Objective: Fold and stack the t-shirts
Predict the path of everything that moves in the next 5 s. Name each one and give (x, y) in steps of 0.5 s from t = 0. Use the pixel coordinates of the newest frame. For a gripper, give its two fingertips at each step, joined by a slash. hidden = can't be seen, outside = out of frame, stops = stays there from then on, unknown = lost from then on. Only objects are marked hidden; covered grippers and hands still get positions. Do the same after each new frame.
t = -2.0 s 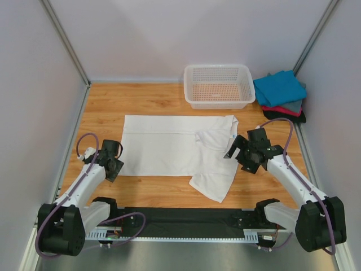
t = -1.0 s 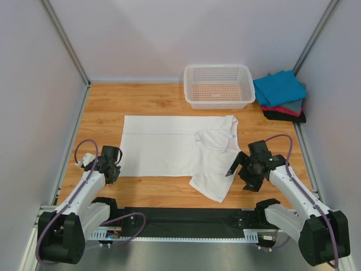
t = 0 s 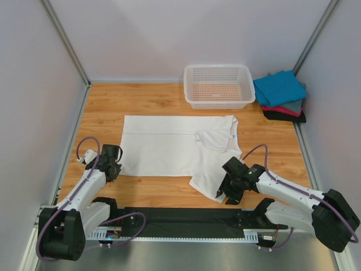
white t-shirt: (184, 150) (184, 150) (183, 149) (181, 144) (178, 140) (178, 138) stops
robot's left gripper: (114, 172)/(114, 172) (114, 172)/(114, 172) (114, 167)/(114, 167) (111, 156)/(111, 156) (112, 147)/(112, 147) (114, 143)/(114, 143) (116, 139)/(116, 139) (116, 136)/(116, 136) (116, 137)/(116, 137) (116, 140)/(116, 140) (117, 136)/(117, 136)
robot's right gripper: (217, 197)/(225, 203) (219, 197)/(220, 198) (218, 182)/(218, 182) (224, 154)/(224, 154) (225, 139)/(225, 139) (226, 133)/(226, 133) (226, 132)/(226, 132) (226, 130)/(226, 130) (225, 134)/(225, 134) (228, 136)/(228, 136) (226, 133)/(226, 133)

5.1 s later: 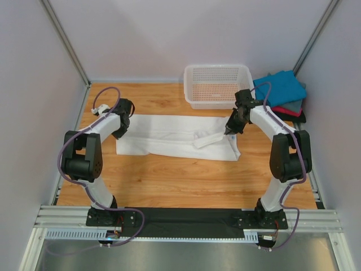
robot's left gripper: (117, 136)/(117, 136) (119, 133)/(119, 133) (121, 132)/(121, 132) (117, 121)/(130, 112) (160, 126)/(178, 121) (139, 136)/(157, 130) (132, 140)/(150, 133) (134, 140)/(152, 134) (176, 123)/(187, 123) (199, 129)/(201, 128) (195, 134)/(196, 134)
robot's right gripper: (226, 133)/(226, 133) (229, 132)/(229, 132) (229, 130)/(230, 130) (222, 117)/(233, 125) (213, 127)/(226, 140) (200, 132)/(211, 146) (194, 116)/(205, 129) (192, 111)/(205, 123) (218, 120)/(224, 124) (226, 133)/(226, 134) (228, 134)/(228, 134)

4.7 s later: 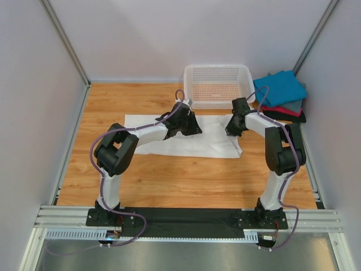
white t-shirt: (180, 135) (180, 133) (180, 134) (180, 134) (178, 136) (165, 146) (145, 155) (137, 151) stops
robot's left gripper: (200, 132)/(201, 132) (195, 132)/(196, 132) (182, 114)/(197, 116) (152, 111)/(165, 118) (144, 133)/(159, 134) (130, 159)/(145, 154) (121, 174)/(136, 166) (126, 139)/(143, 134) (151, 108)/(166, 111) (155, 117)/(169, 121) (151, 115)/(166, 115)
robot's right gripper: (228, 134)/(228, 134) (228, 134)/(228, 134) (223, 115)/(236, 123) (207, 121)/(220, 134) (201, 124)/(213, 137) (188, 122)/(201, 134) (159, 118)/(173, 127) (150, 109)/(166, 114) (210, 64)/(229, 72) (234, 100)/(252, 111) (238, 101)/(255, 113)

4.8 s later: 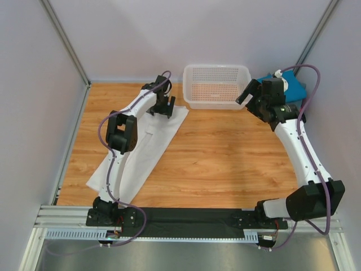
white t-shirt: (138, 150) (139, 146) (139, 145) (137, 145) (136, 145) (136, 145) (136, 145) (136, 145) (139, 145) (142, 144) (143, 143)
robot's left gripper: (154, 115)/(168, 117) (140, 112)/(154, 108) (139, 108)/(153, 102) (105, 101)/(122, 91) (98, 167)/(110, 151) (99, 177)/(109, 161) (96, 178)/(105, 161) (93, 180)/(102, 162) (96, 183)/(105, 165) (105, 188)/(114, 173) (112, 197)/(122, 184)
robot's right gripper: (238, 100)/(255, 111) (238, 102)/(254, 114) (235, 103)/(251, 114) (191, 116)/(209, 121) (159, 160)/(169, 161) (152, 184)/(162, 186) (146, 191)/(155, 196) (145, 193)/(150, 195) (155, 193)/(155, 193) (166, 189)/(166, 189) (166, 189)/(166, 189)

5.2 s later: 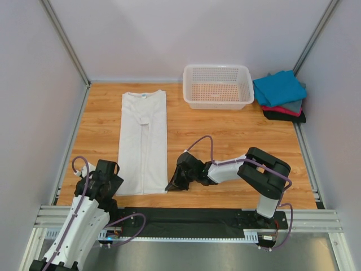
white t-shirt: (143, 143) (143, 143) (143, 143) (143, 143) (144, 138) (143, 128) (143, 126) (143, 125) stops
robot's left gripper: (112, 193)/(120, 183) (112, 196)/(120, 186) (114, 194)/(119, 188) (117, 191)/(117, 191) (114, 175)/(114, 175) (113, 150)/(113, 150) (117, 135)/(117, 135) (118, 129)/(118, 129) (119, 127)/(119, 127) (120, 126)/(123, 125) (117, 121)/(132, 111)
robot's right gripper: (166, 189)/(166, 189) (166, 189)/(166, 189) (167, 188)/(167, 188) (167, 188)/(167, 188) (169, 182)/(169, 182) (164, 149)/(164, 149) (166, 137)/(166, 137) (164, 129)/(164, 129) (166, 127)/(166, 127) (162, 124)/(170, 126) (158, 115)/(170, 120)

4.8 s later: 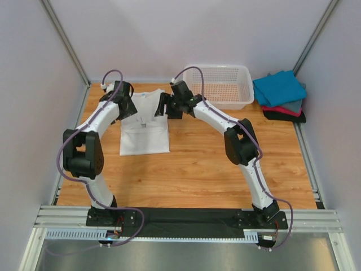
robot's left gripper: (115, 121)/(130, 114) (130, 145)/(141, 132) (139, 139)/(147, 124) (141, 131)/(149, 117) (140, 128)/(148, 113) (137, 135)/(146, 121) (136, 132)/(145, 118) (135, 125)/(143, 111) (136, 116)/(144, 102) (108, 116)/(120, 102) (115, 162)/(123, 149)
robot's right gripper: (157, 115)/(168, 117) (167, 119)/(182, 125) (198, 101)/(217, 105) (202, 105)/(221, 109) (199, 107)/(218, 111) (199, 108)/(218, 113) (199, 109)/(218, 114) (200, 110)/(219, 114) (194, 109)/(212, 113) (169, 126)/(185, 128) (165, 148)/(176, 152)

